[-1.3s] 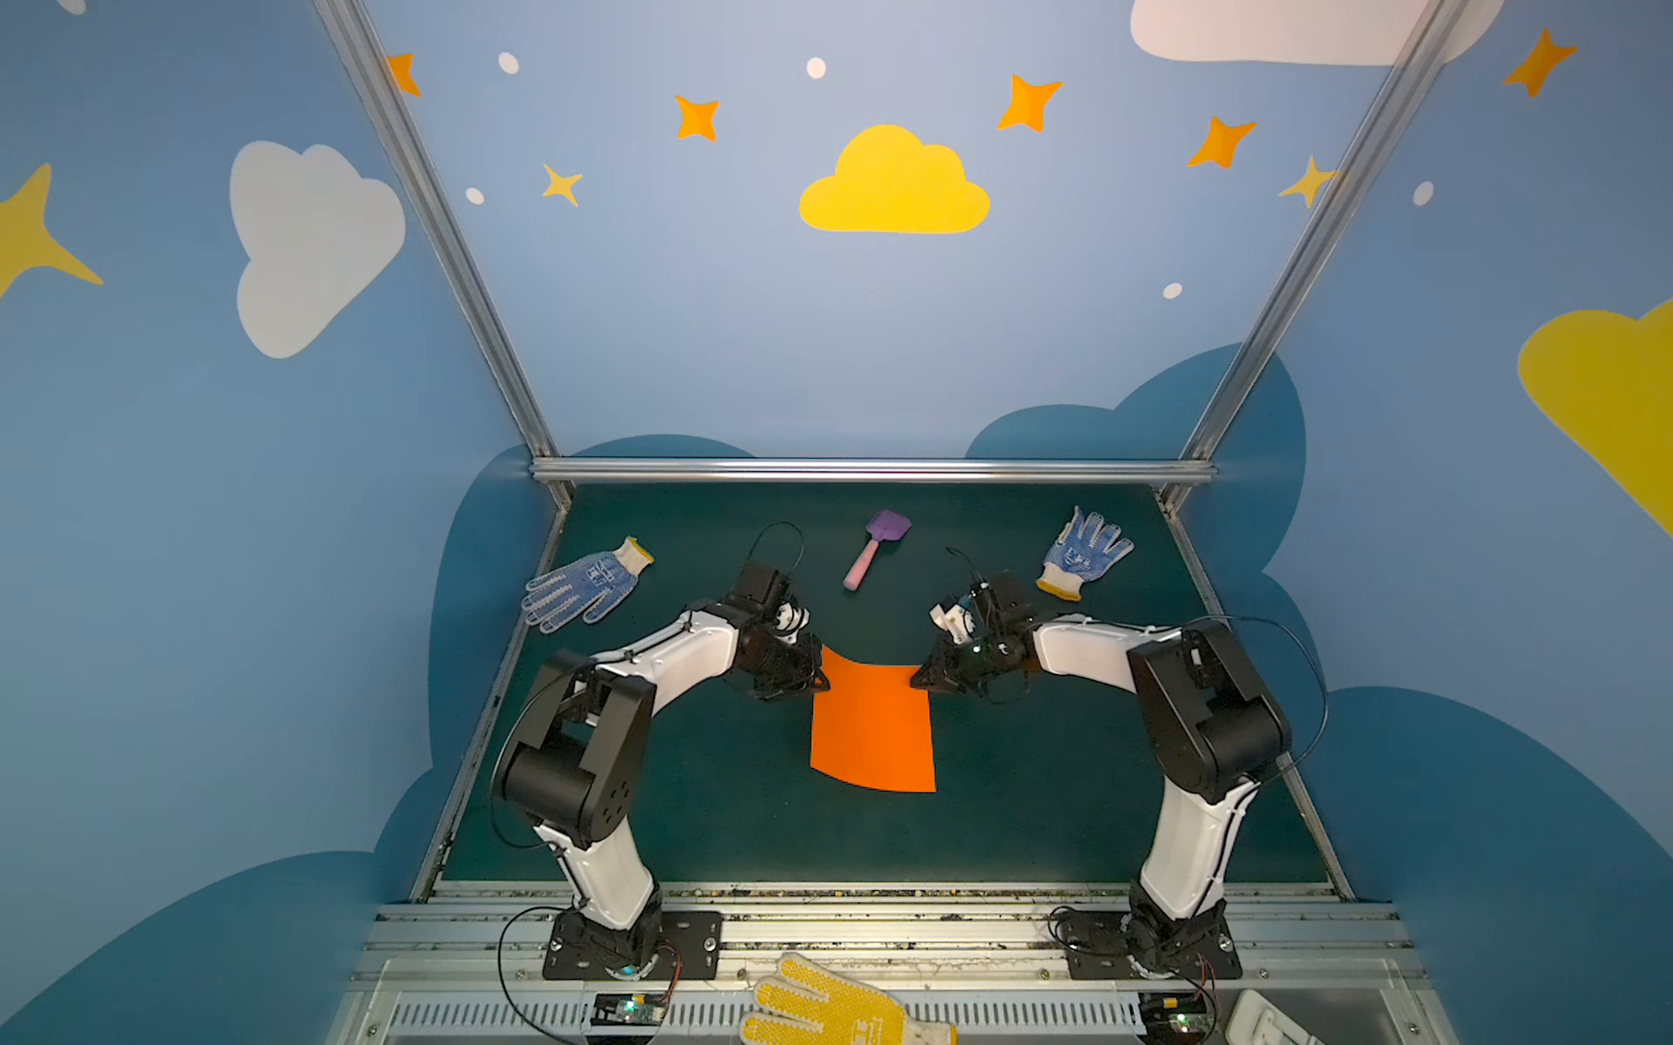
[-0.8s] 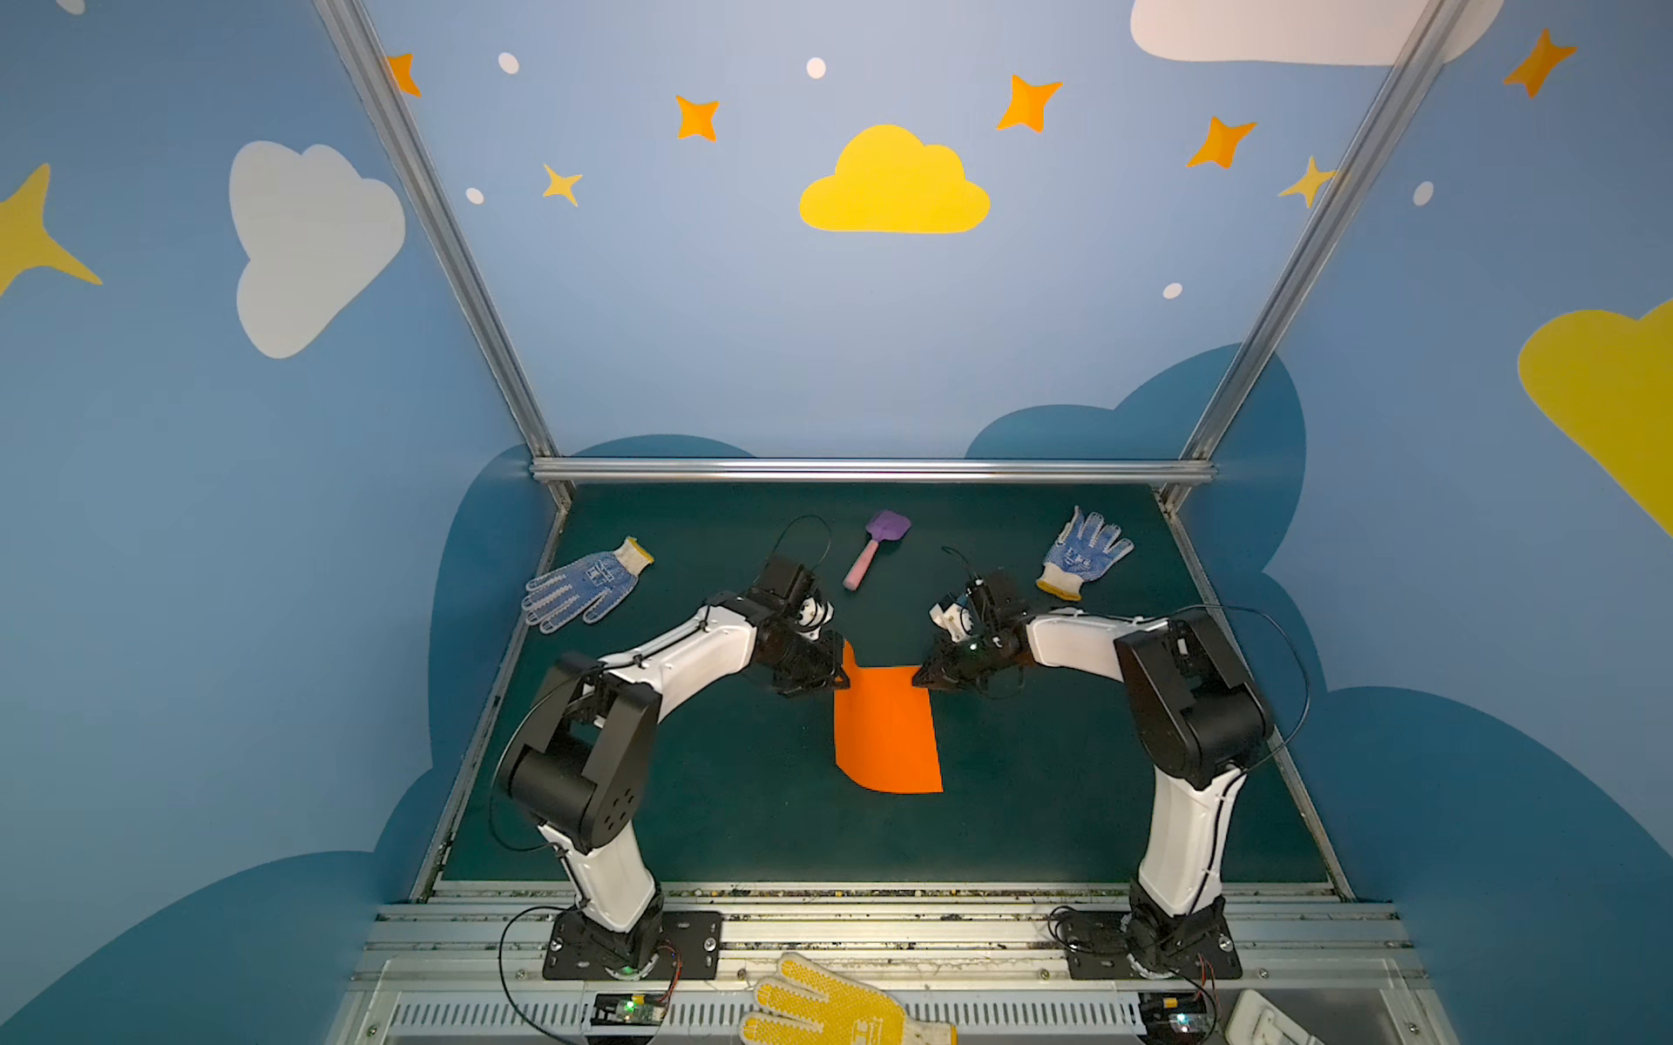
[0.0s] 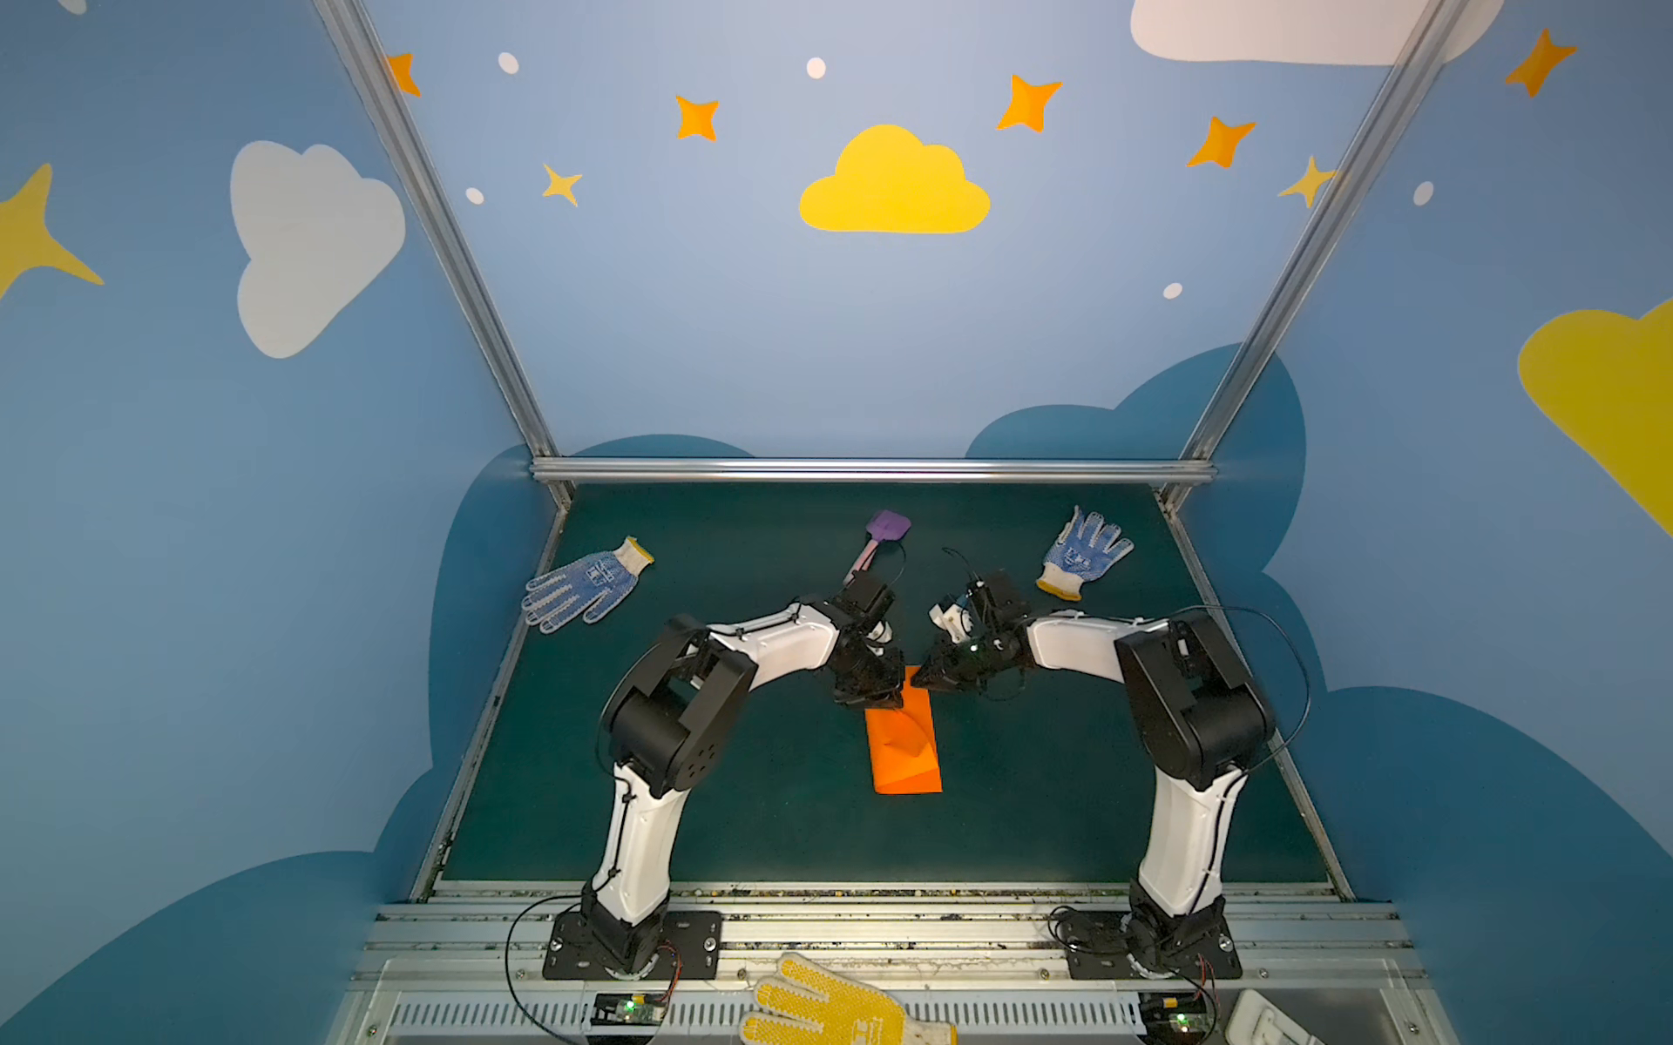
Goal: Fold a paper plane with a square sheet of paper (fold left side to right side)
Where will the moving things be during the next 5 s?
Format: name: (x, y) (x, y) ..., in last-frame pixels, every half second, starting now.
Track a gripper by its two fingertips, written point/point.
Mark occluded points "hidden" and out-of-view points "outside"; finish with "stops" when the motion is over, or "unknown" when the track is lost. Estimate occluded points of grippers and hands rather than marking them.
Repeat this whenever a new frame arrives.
left gripper: (904, 705)/(902, 700) (908, 700)/(907, 694) (911, 695)/(912, 688) (915, 690)/(917, 682) (866, 687)/(885, 670) (864, 720)/(882, 704) (874, 717)/(890, 706) (884, 715)/(892, 707) (891, 713)/(894, 708) stops

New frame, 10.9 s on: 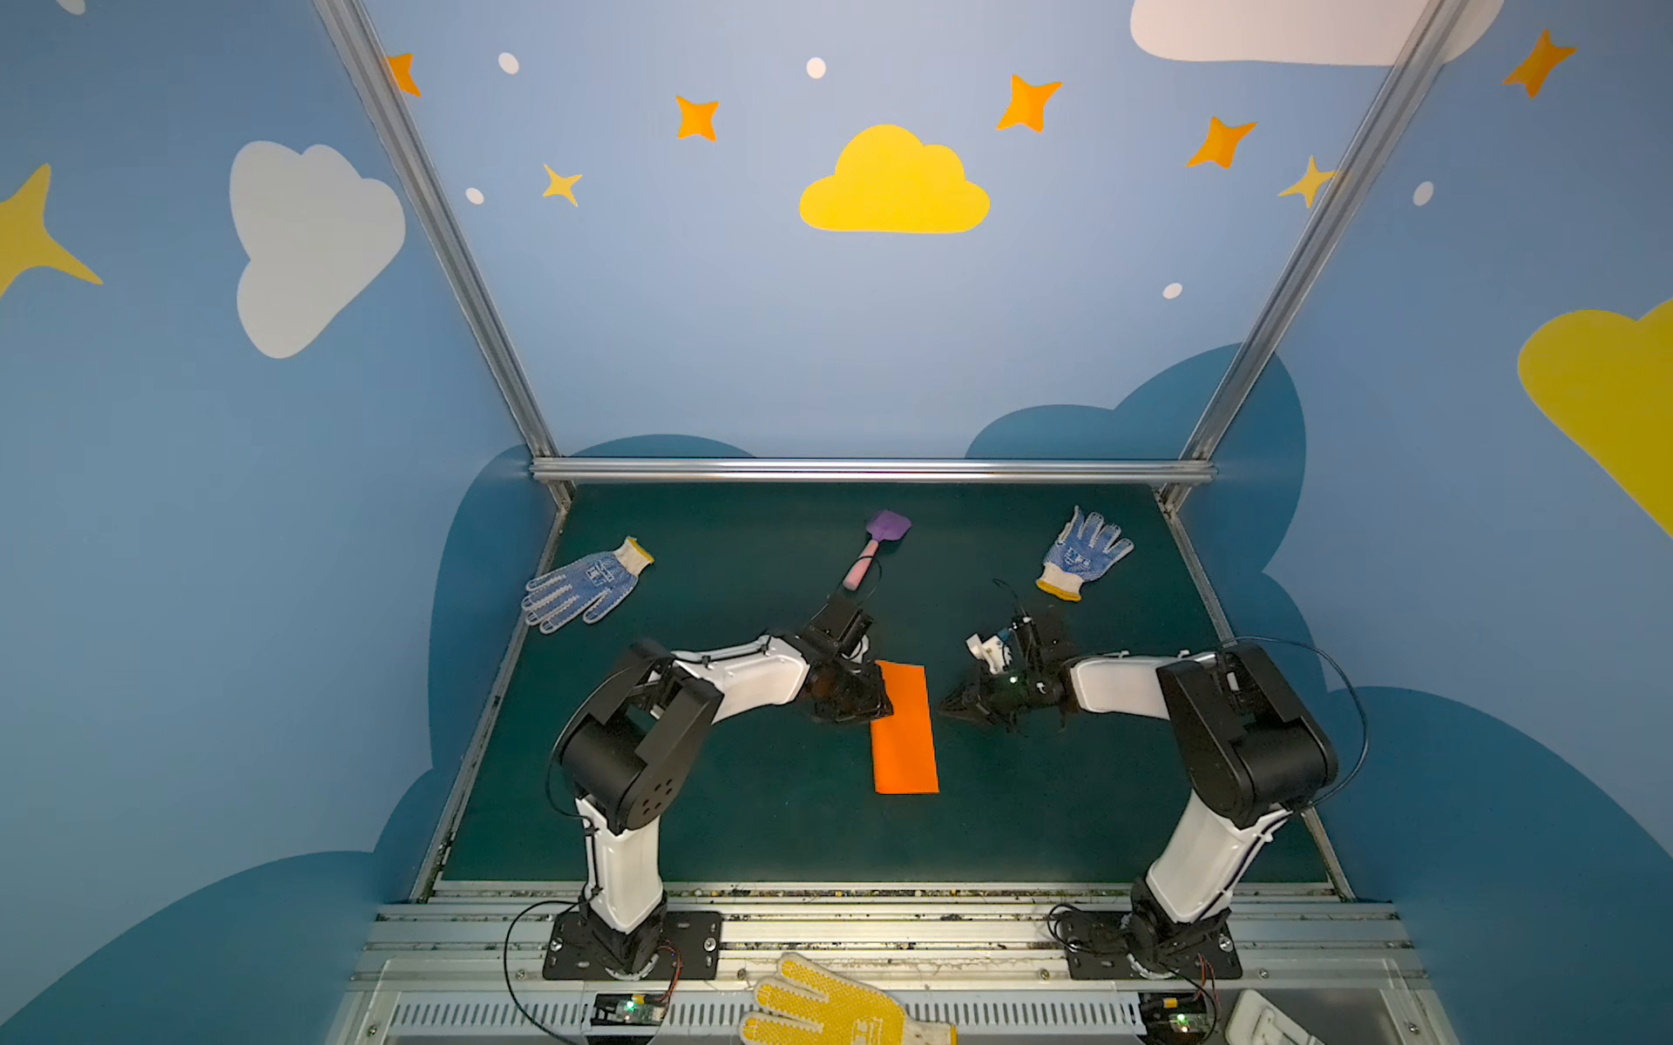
left gripper: (889, 716)/(894, 711) (889, 716)/(894, 711) (881, 711)/(887, 705) (872, 710)/(878, 705) (877, 728)/(883, 723) (872, 725)/(877, 718) (869, 703)/(876, 695) (862, 683)/(869, 675) (853, 672)/(860, 665) (841, 674)/(846, 668) (875, 733)/(883, 725)

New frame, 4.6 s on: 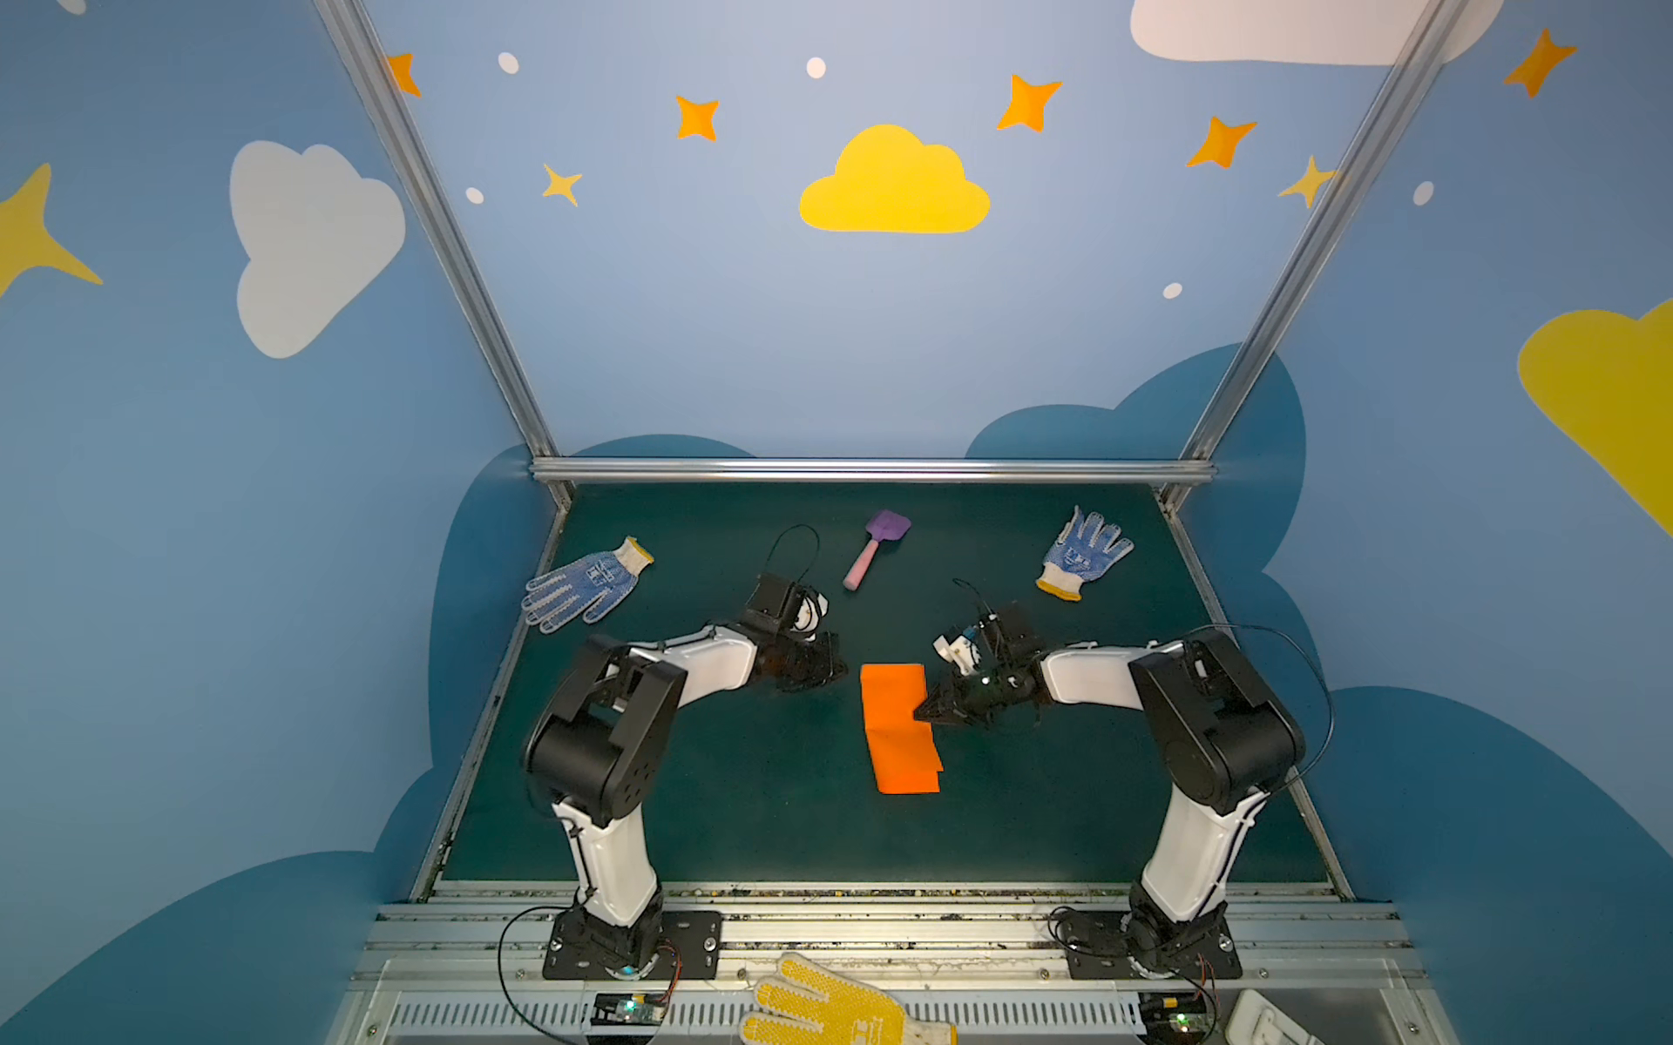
left gripper: (839, 674)/(844, 669) (881, 742)/(889, 734) (873, 773)/(881, 765) (849, 749)/(854, 739) (870, 684)/(878, 676) (870, 695)/(876, 690) stops
right gripper: (912, 713)/(915, 718) (912, 713)/(915, 718) (912, 713)/(915, 718) (912, 713)/(915, 718) (912, 713)/(915, 718) (912, 713)/(915, 718) (910, 713)/(912, 719) (890, 714)/(893, 720) (871, 716)/(873, 721) (865, 721)/(868, 726) (865, 728)/(868, 734)

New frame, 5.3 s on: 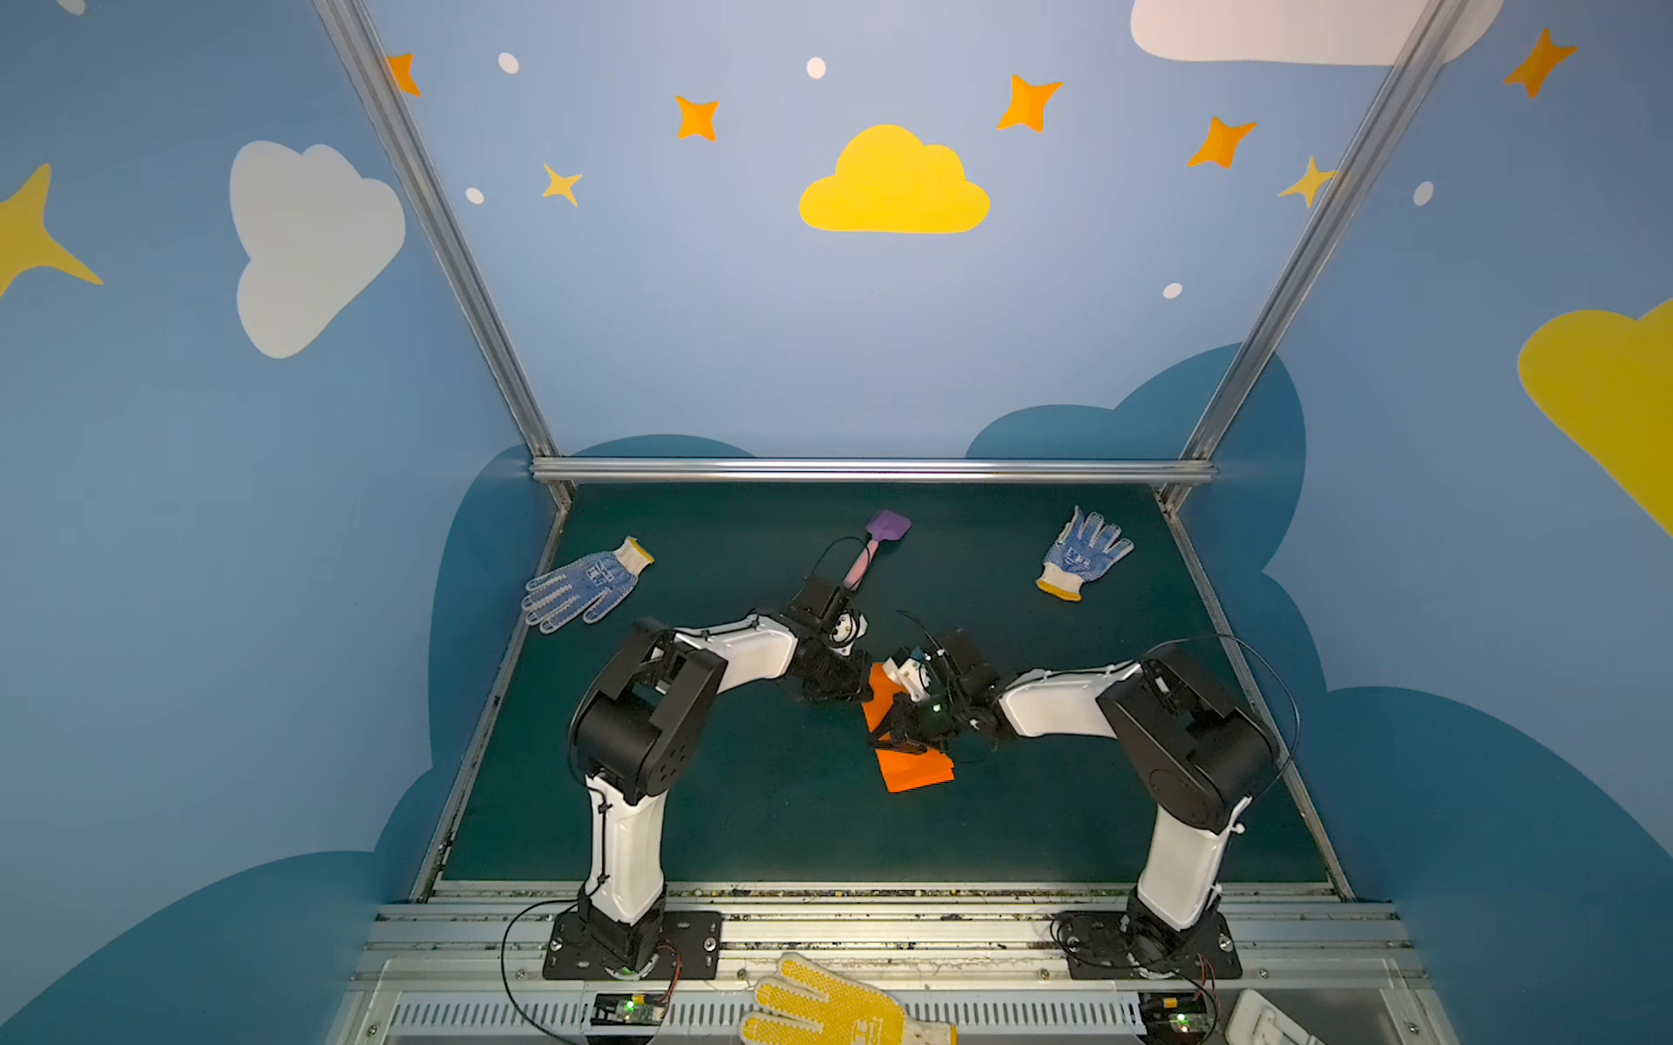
right gripper: (873, 742)/(876, 747) (876, 724)/(878, 729) (868, 718)/(870, 724) (879, 720)/(882, 726) (878, 711)/(880, 716) (878, 713)/(881, 718) (899, 742)/(902, 747) (928, 768)/(931, 773) (941, 731)/(946, 738) (946, 735)/(951, 742) (948, 749)/(954, 755)

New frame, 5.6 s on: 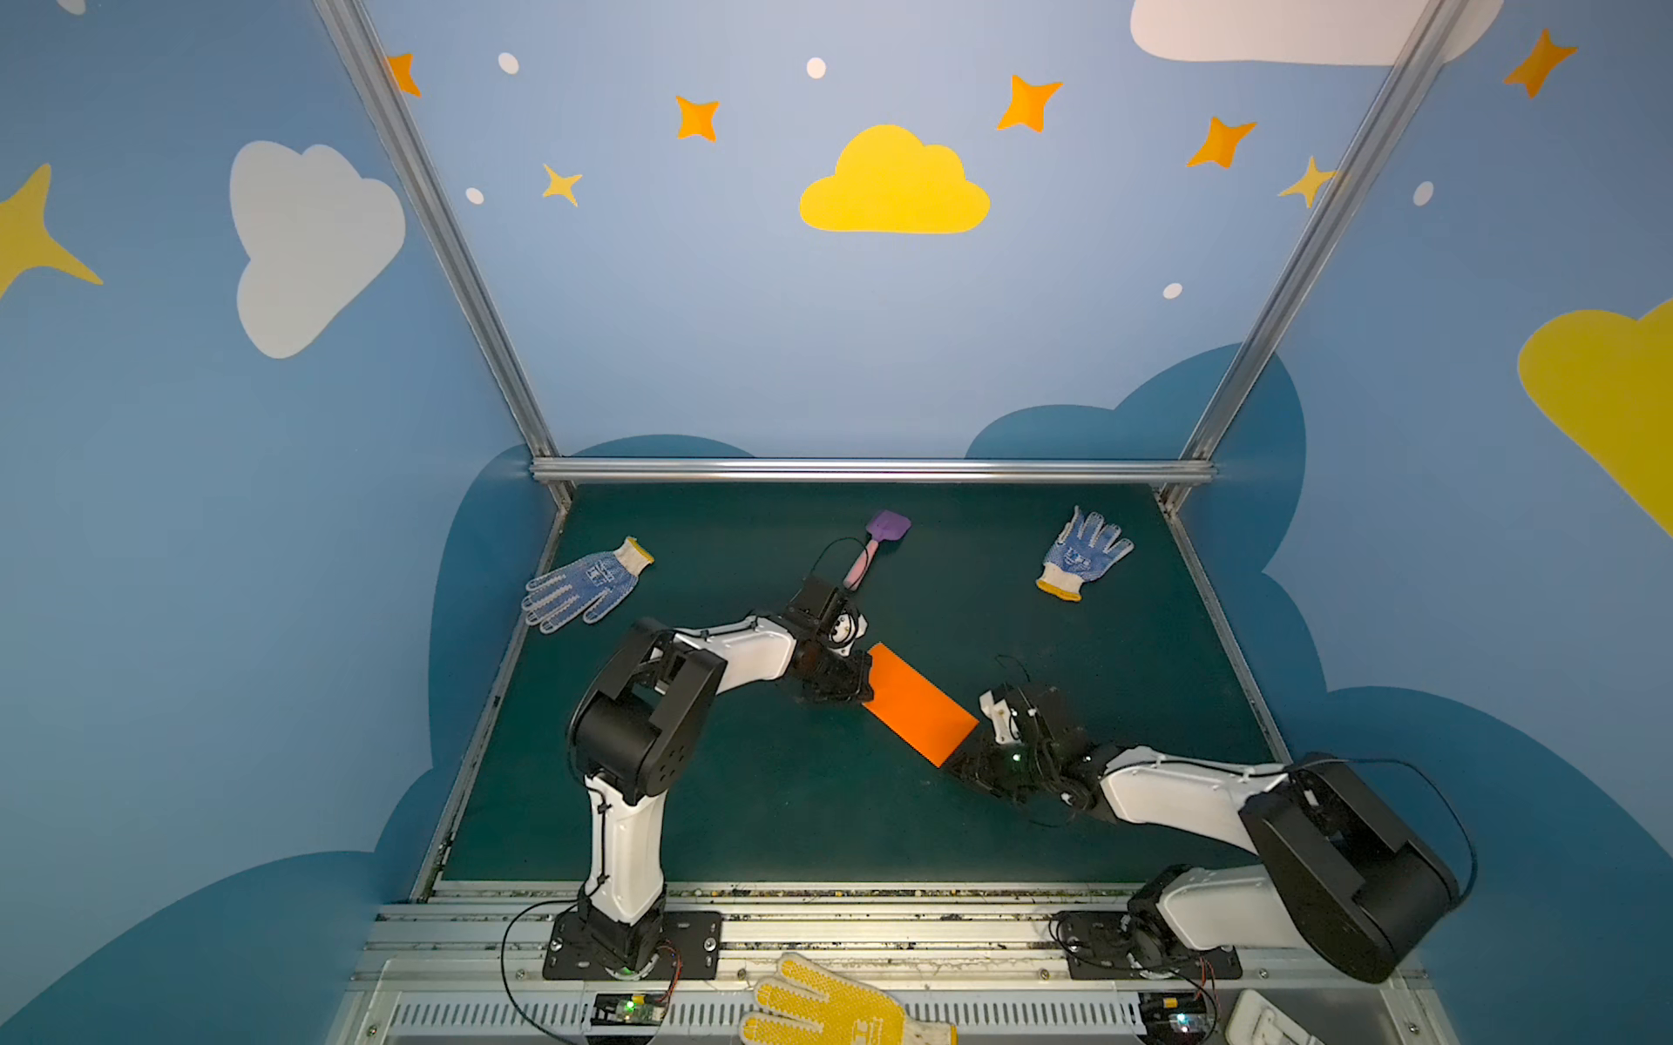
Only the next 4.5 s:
left gripper: (868, 700)/(873, 695) (874, 694)/(879, 688) (880, 688)/(885, 681) (898, 708)/(903, 700) (909, 733)/(914, 725) (887, 720)/(892, 712) (856, 700)/(861, 692) (847, 689)/(852, 682) (852, 684)/(857, 677) (868, 684)/(873, 677)
right gripper: (951, 765)/(957, 771) (941, 756)/(946, 762) (931, 747)/(935, 753) (925, 742)/(928, 747) (925, 742)/(928, 747) (925, 742)/(928, 747) (925, 742)/(928, 747) (924, 748)/(928, 753) (923, 758)/(928, 763) (980, 677)/(986, 684)

